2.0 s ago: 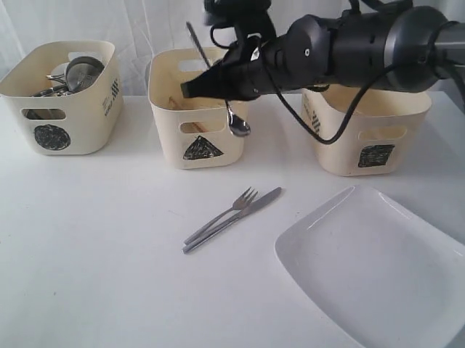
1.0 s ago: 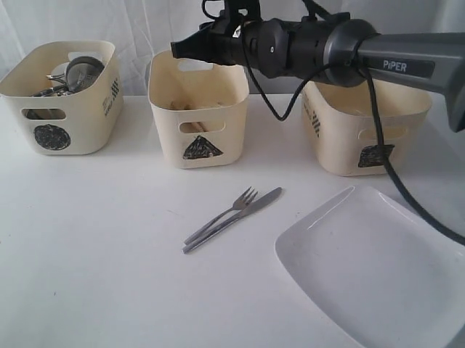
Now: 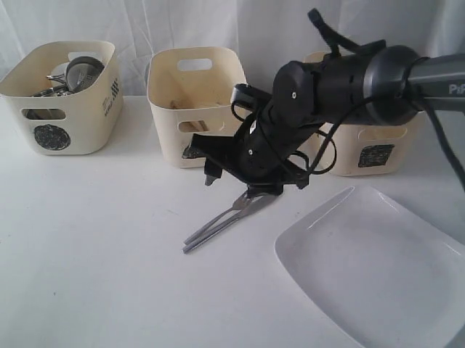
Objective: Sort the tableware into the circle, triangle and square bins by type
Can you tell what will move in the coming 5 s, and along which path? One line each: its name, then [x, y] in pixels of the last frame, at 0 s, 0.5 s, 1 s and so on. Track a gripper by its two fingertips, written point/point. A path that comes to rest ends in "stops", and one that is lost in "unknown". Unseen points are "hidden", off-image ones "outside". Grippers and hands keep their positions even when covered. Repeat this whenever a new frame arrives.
metal table knife: [233, 220] [233, 220] [233, 220] [233, 220] [233, 220] [233, 220] [233, 220] [235, 221] [228, 216] [201, 194] [210, 146]
metal fork: [222, 215] [222, 215] [222, 215] [222, 215] [222, 215] [222, 215] [222, 215] [222, 218] [215, 225] [201, 230] [198, 231]
robot's right gripper: [209, 180]/[248, 192] [204, 204]/[242, 219] [200, 219]/[217, 186] [220, 244]/[204, 209] [218, 247]/[210, 224] [208, 248]/[209, 221] [224, 231]/[219, 200] [226, 234]/[223, 217] [198, 227]/[198, 224] [170, 190]/[172, 187] [232, 123]/[235, 121]

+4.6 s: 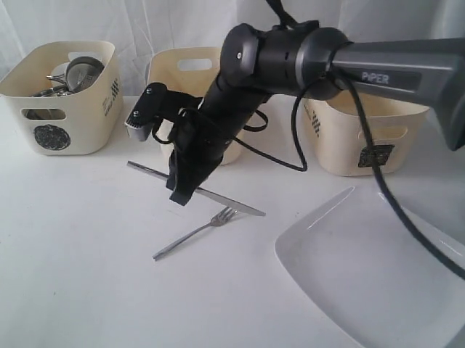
metal table knife: [196, 189] [213, 135] [230, 82] [238, 62] [233, 88] hidden hidden hidden hidden hidden hidden
metal fork: [198, 231] [198, 231] [198, 231] [198, 231] [198, 231] [198, 231] [198, 231] [198, 231] [198, 231] [195, 235] [191, 241]
robot's right gripper: [174, 186]/[176, 182] [248, 100]/[251, 99] [261, 18]/[265, 20] [240, 16]/[244, 17] [227, 22]/[244, 27] [236, 69]/[254, 62] [199, 240]/[196, 201] [196, 250]/[185, 217] [198, 251]/[184, 221] [201, 252]/[193, 235] [196, 276]/[195, 271]

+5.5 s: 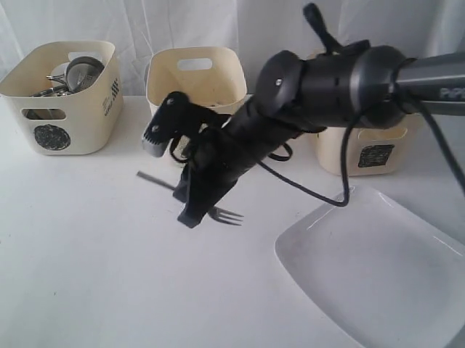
metal fork: [190, 199] [247, 112] [217, 42] hidden hidden hidden hidden hidden hidden hidden hidden
white square plate: [378, 268] [378, 268] [378, 268] [378, 268] [378, 268] [378, 268] [378, 268] [378, 265] [376, 249] [355, 229] [335, 199]
robot's right gripper: [179, 200]/[181, 196] [236, 107]/[239, 106] [210, 36]/[214, 34] [192, 41]/[213, 34] [247, 151]/[266, 136] [252, 270]/[277, 224] [267, 285]/[293, 251] [281, 274]/[307, 244] [298, 267]/[307, 257] [271, 210]/[276, 206] [280, 156]/[283, 155]

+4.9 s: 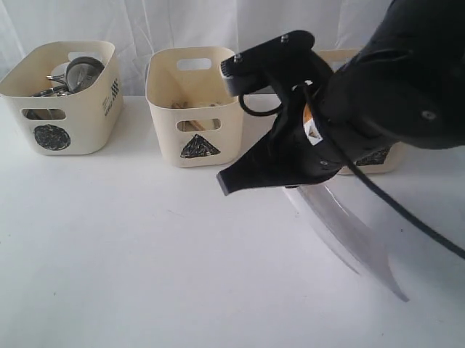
white square plate: [334, 212] [337, 147] [351, 94] [358, 62] [358, 42] [346, 74] [341, 94] stops
robot's right gripper: [276, 167]/[280, 165] [298, 91]/[302, 89] [314, 33]/[318, 31] outside outside [304, 25]/[307, 23] outside [340, 21]/[357, 15] [361, 163]/[361, 163] [410, 186]/[410, 186] outside

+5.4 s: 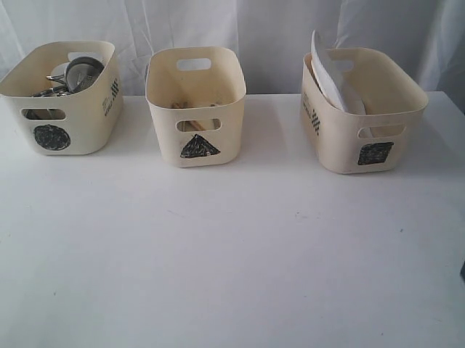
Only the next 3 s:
robot's right gripper: outside [455, 292]/[455, 292] outside [464, 287]/[464, 287] stops

